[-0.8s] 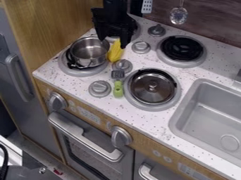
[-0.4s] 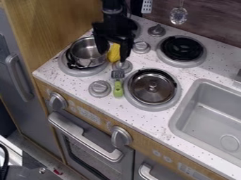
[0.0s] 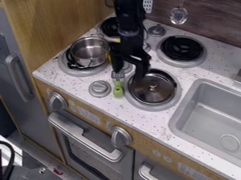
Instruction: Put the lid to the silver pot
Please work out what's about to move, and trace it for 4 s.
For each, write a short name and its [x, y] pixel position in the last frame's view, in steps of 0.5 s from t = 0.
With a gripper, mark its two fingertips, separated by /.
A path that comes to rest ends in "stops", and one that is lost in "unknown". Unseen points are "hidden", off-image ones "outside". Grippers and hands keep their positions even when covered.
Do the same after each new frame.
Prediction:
round silver pot lid: [153, 88] [153, 88] [153, 88] [153, 89] [152, 88] [140, 50] [115, 40] [98, 43] [91, 46]
black robot gripper: [116, 73]/[138, 82] [134, 79]/[155, 89] [146, 84]/[164, 92] [149, 87]/[158, 91] [148, 87]/[155, 90] [137, 48]/[144, 51] [112, 38]/[119, 41] [94, 40]/[101, 43] [85, 44]/[96, 46]

